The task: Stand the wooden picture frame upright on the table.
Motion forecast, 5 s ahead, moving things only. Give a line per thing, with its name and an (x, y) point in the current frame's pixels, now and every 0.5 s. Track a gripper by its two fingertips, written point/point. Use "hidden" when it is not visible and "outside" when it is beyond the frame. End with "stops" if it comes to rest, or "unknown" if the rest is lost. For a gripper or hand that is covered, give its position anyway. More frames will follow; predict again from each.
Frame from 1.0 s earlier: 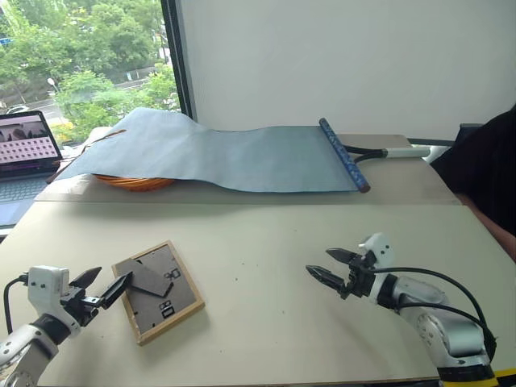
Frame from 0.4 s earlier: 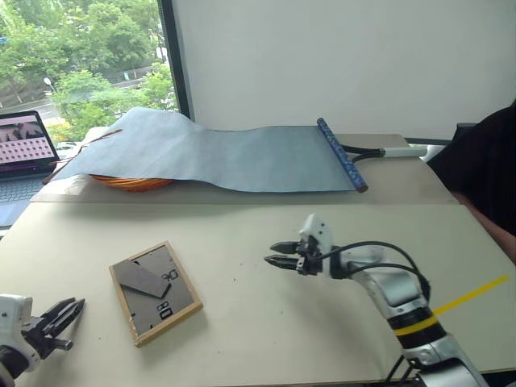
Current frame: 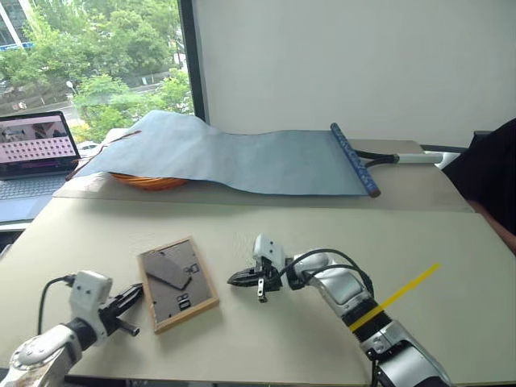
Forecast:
wooden picture frame: (177, 284) (222, 274) (231, 272) (227, 273) (234, 270) (231, 267) (228, 262) (232, 257) (233, 257) (228, 258) (225, 255)
left gripper: (145, 287)/(142, 284) (196, 274)/(193, 270) (199, 279)/(196, 276) (184, 290)/(179, 288) (225, 284)/(219, 283) (239, 282)/(232, 283) (233, 283)/(226, 285) (238, 279)/(230, 281) (239, 278)/(230, 279) (230, 278)/(222, 279) (225, 275)/(217, 276)
right gripper: (227, 281)/(231, 277) (254, 289)/(257, 283) (269, 283)/(271, 278) (280, 273)/(283, 269) (268, 278)/(270, 274) (268, 272)/(271, 268) (268, 260)/(273, 253) (247, 262)/(253, 247) (239, 261)/(245, 246) (247, 241)/(250, 249) (248, 224)/(253, 244)

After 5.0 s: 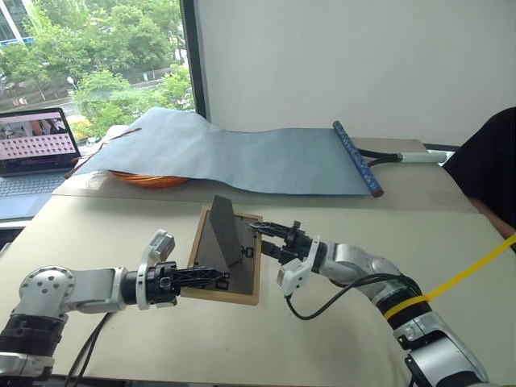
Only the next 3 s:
wooden picture frame: (225, 255) (208, 263) (241, 185) (243, 207) (247, 216) (250, 224) (249, 228)
left gripper: (225, 275)/(217, 276) (199, 259)/(191, 261) (163, 255)/(156, 253) (171, 267)/(161, 256) (177, 270)/(163, 252) (181, 267)/(166, 246) (183, 261)/(168, 242)
right gripper: (248, 224)/(253, 244) (240, 236)/(243, 252) (258, 218)/(261, 206) (254, 234)/(261, 229) (254, 244)/(261, 240) (258, 257)/(267, 250) (263, 274)/(276, 259)

